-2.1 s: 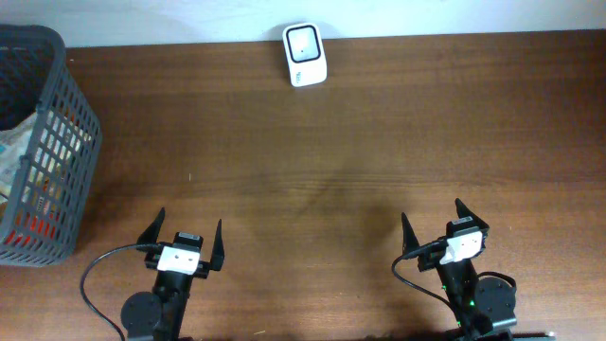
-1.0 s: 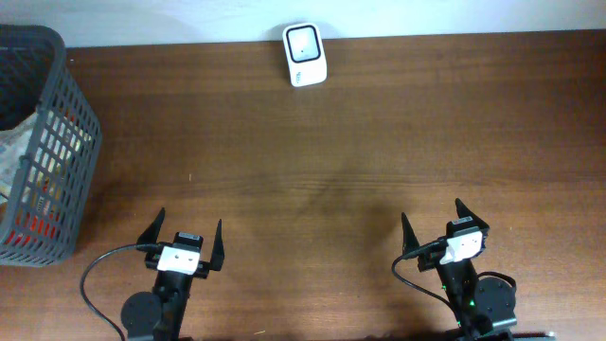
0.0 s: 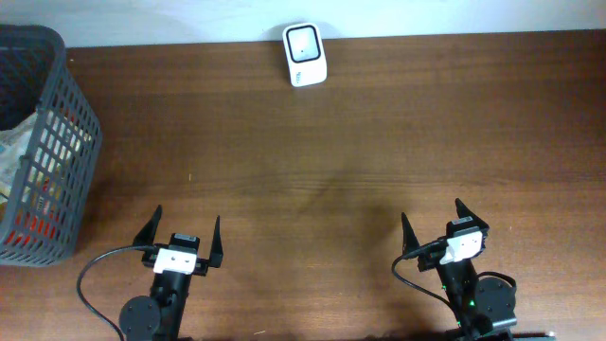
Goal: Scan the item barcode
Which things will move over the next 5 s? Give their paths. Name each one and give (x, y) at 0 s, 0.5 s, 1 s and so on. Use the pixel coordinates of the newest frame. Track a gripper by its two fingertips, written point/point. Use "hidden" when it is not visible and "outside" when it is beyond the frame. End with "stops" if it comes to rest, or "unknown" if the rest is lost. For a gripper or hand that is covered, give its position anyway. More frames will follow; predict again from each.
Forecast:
pale yellow snack bag: (21, 157) (21, 157) hidden (21, 157) (31, 141) (48, 115) (65, 89) (230, 138) (316, 179) stops
left gripper: (160, 205)/(219, 216) (155, 174)/(215, 187) (158, 100)/(188, 110) outside outside outside (21, 83)/(26, 106) (209, 111)/(213, 132) (219, 114)/(230, 137) (28, 43)/(49, 66) outside

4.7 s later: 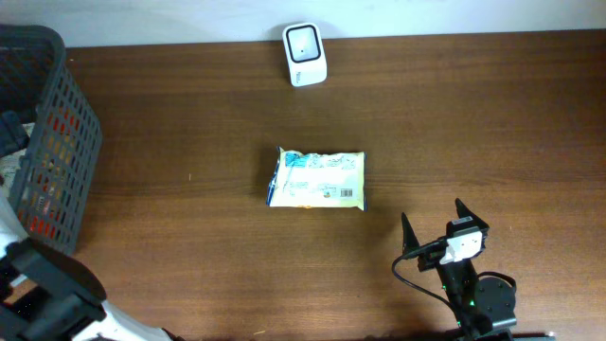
white tube with gold cap: (13, 153) (13, 153) (13, 153) hidden (241, 185) stops
orange spaghetti packet: (47, 176) (47, 176) (49, 176) (55, 176) (55, 176) (55, 176) (55, 176) (54, 175) (53, 173) (52, 172) (36, 83)
left gripper: outside outside (6, 133)/(23, 138) outside (233, 166)/(238, 193) (241, 159)/(248, 186) outside outside outside (21, 153)/(45, 159) (34, 74)/(38, 112)

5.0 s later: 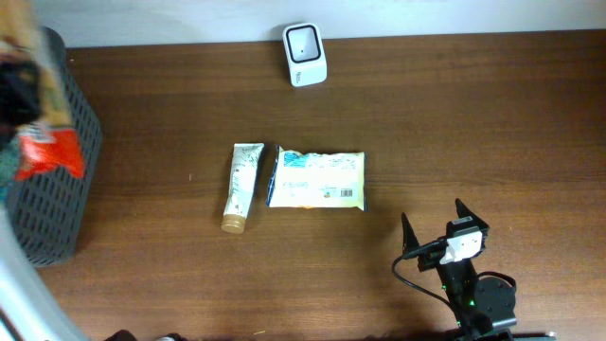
orange spaghetti packet: (36, 83) (206, 170) (213, 171) (220, 171) stops
light teal pouch: (9, 157) (12, 155) (12, 155) (12, 155) hidden (21, 161) (18, 169) (8, 129) (82, 131) (199, 182) (189, 187)
left gripper: (34, 74)/(38, 112) (208, 154)/(210, 183) (117, 127)/(128, 148) (26, 100)/(47, 113) (12, 114)/(36, 120) (18, 118)/(41, 123) (14, 149)/(36, 152) outside outside (210, 154)/(208, 180) outside

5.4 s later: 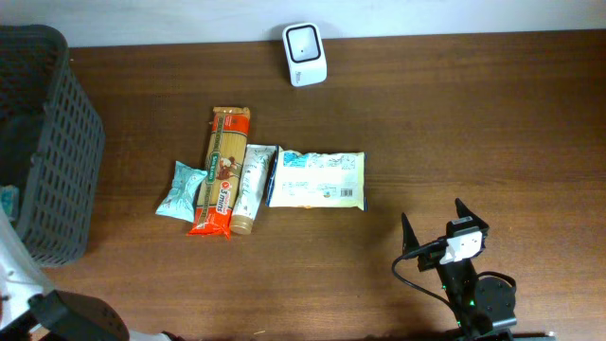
small teal tissue pack: (7, 204) (3, 206) hidden hidden (281, 187) (300, 218) stops
left gripper: outside (2, 197)/(19, 207) outside outside (274, 145)/(267, 174) (227, 125)/(223, 160) (134, 104)/(137, 146) stops
right gripper: (402, 212)/(457, 198) (402, 212)/(457, 198) (402, 212)/(457, 198) (402, 212)/(457, 198) (402, 212)/(457, 198) (402, 212)/(457, 198) (402, 212)/(457, 198) (397, 215)/(450, 197) (353, 201)/(371, 189) (303, 215)/(299, 201) (266, 208)/(263, 187)

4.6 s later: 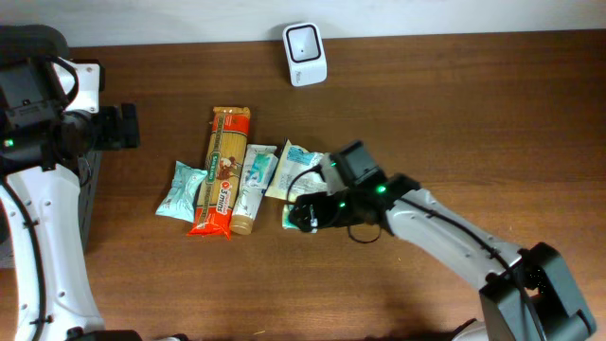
pale yellow snack bag: (320, 180) (320, 180) (324, 181) (373, 167) (373, 167) (398, 175) (386, 184) (372, 192) (363, 188) (370, 169) (366, 164)
small teal tissue pack: (259, 170) (260, 167) (268, 169) (291, 170) stops
right gripper: (294, 225)/(291, 208) (259, 203)/(256, 182) (259, 210)/(255, 187) (349, 193)/(345, 169) (315, 139)/(312, 113) (369, 153)/(368, 117) (356, 182)/(349, 153) (374, 201)/(369, 176) (400, 185)/(401, 166) (385, 175)/(380, 167) (387, 175)/(383, 166)

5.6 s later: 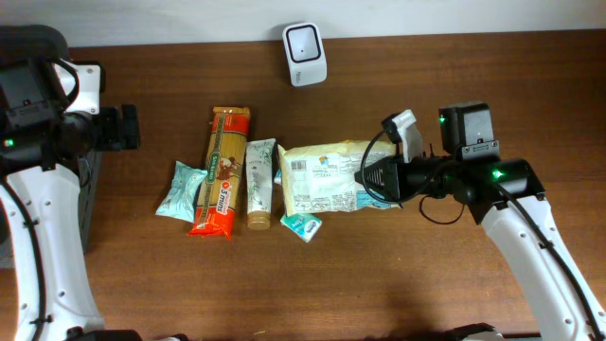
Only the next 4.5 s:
pale yellow snack bag: (338, 176) (333, 63) (329, 23) (348, 69) (486, 165) (488, 170) stops
small teal tissue pack: (301, 223) (301, 223) (301, 223) (301, 223) (301, 223) (301, 223) (301, 223) (307, 218) (326, 203) (324, 214)
right gripper: (360, 183)/(356, 175) (340, 62)/(345, 62) (323, 16)/(334, 20) (364, 87)/(360, 72) (512, 177)/(508, 170) (370, 175)/(367, 153) (302, 204)/(312, 186) (297, 221)/(321, 215) (313, 183)/(336, 185) (312, 220)/(336, 215)

